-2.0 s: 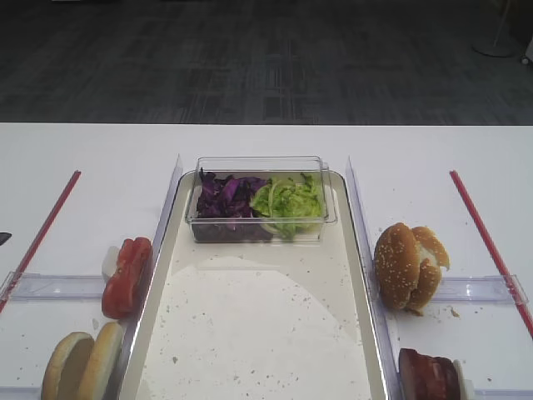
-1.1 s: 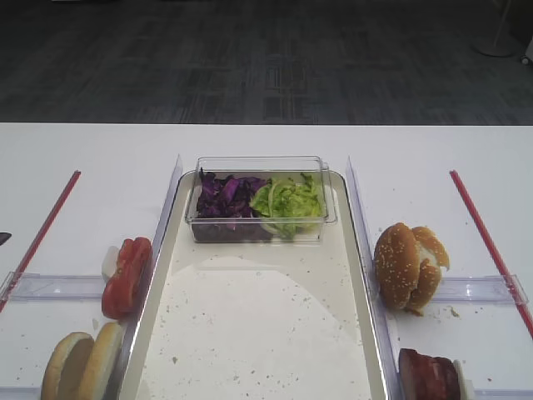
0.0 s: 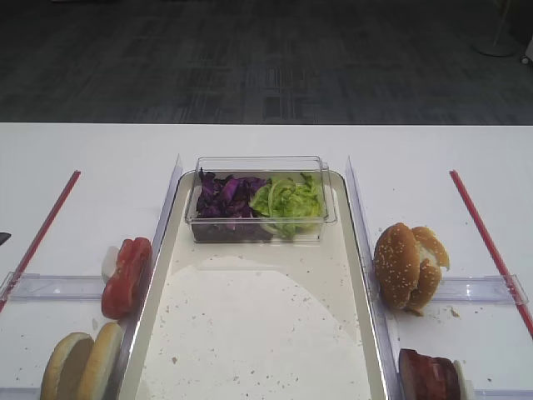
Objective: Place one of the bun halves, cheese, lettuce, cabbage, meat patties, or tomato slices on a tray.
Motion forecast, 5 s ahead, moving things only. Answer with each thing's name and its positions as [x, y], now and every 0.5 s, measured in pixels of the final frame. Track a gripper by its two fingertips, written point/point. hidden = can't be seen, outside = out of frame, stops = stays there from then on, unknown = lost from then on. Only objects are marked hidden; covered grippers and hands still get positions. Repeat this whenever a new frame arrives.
robot's left gripper: outside outside outside outside outside outside outside outside outside/[16, 359] [35, 350]/[90, 356] [82, 356]/[135, 365]

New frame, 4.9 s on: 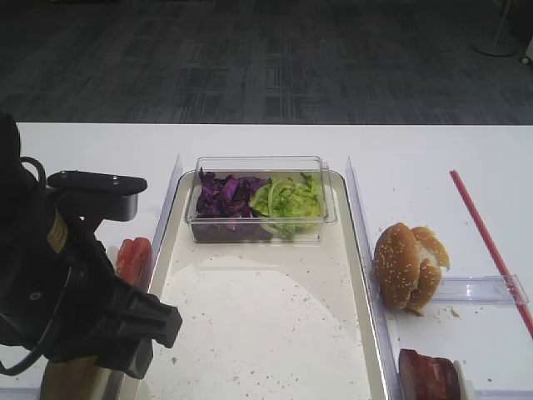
plain bun half: [100, 367] [100, 367] [97, 369] [92, 373] [92, 373] [94, 362] [108, 300] [110, 298] [122, 286] [134, 274] [165, 266]
robot's left gripper: [81, 355]/[134, 364] [86, 350]/[132, 357] [90, 371]/[132, 378] [83, 368]/[102, 373] [87, 370]/[94, 371] [88, 354]/[95, 356] [104, 282]/[111, 284] [105, 282]/[111, 284] [129, 261]/[135, 262] [130, 256]/[136, 258] [176, 262]/[182, 263]

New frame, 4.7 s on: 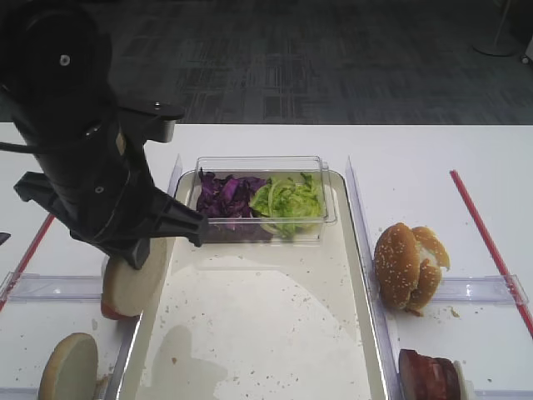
plain bun half: [138, 270] [181, 264] [223, 258] [249, 271] [252, 303] [253, 314] [246, 319] [243, 333] [246, 338] stops
robot's left gripper: [133, 258]/[138, 259] [207, 263]/[212, 264] [245, 262]/[250, 263] [249, 257]/[254, 257] [246, 301]/[250, 301] [251, 311]/[255, 311] [226, 308]/[260, 305] [216, 312]/[255, 311] [216, 310]/[255, 308] [230, 242]/[270, 239] [173, 225]/[214, 230]

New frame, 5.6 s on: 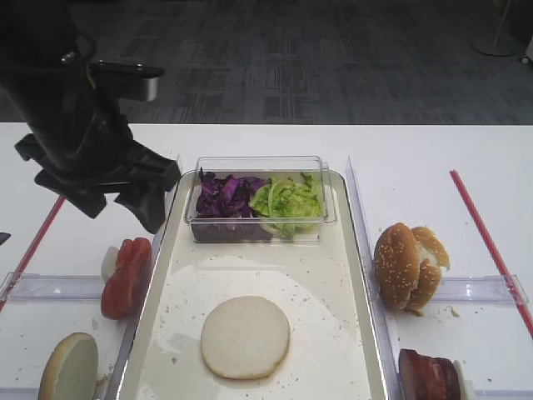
robot's left gripper: [109, 216]/[151, 225] outside/[33, 206] outside outside outside outside outside outside stops

